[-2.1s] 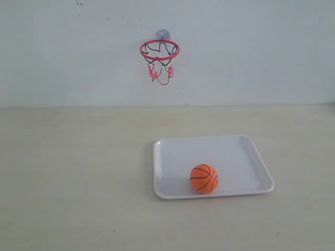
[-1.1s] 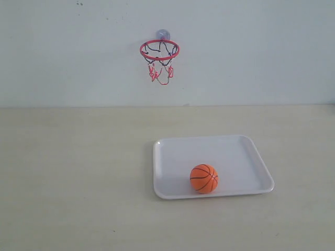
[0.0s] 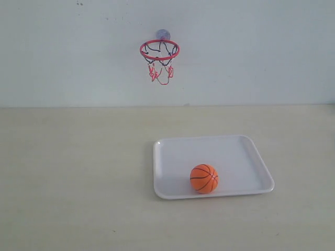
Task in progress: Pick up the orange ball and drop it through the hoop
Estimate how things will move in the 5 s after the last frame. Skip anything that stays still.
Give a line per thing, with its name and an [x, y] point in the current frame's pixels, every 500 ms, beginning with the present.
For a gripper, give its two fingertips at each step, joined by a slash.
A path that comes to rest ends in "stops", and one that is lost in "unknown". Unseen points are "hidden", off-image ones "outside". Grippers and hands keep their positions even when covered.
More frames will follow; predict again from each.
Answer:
small orange basketball: [204, 179] [204, 179] [203, 179] [203, 180] [201, 168] [194, 108] [173, 31] [169, 29] [166, 39] [163, 44] [152, 72]
robot's right gripper: outside [300, 145]/[301, 145] [204, 156]/[239, 151] [184, 177]/[217, 175] [190, 176]/[212, 175] [182, 103]/[204, 108] [164, 18]/[183, 32] [162, 17]/[179, 31] [163, 22]/[178, 37] [159, 27]/[174, 42] [155, 18]/[175, 36]

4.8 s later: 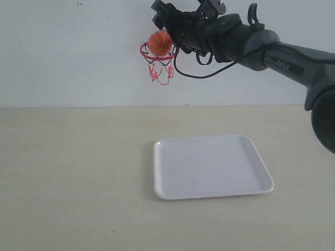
small orange basketball: [160, 43] [141, 116] [94, 175] hidden hidden hidden hidden hidden hidden hidden hidden
robot's right gripper: [156, 17]/[175, 36] [150, 19]/[168, 36] [182, 12]/[182, 12] [223, 53]/[224, 53] [280, 141]/[280, 141] [286, 176]/[286, 176] [300, 228]/[300, 228] outside outside outside outside

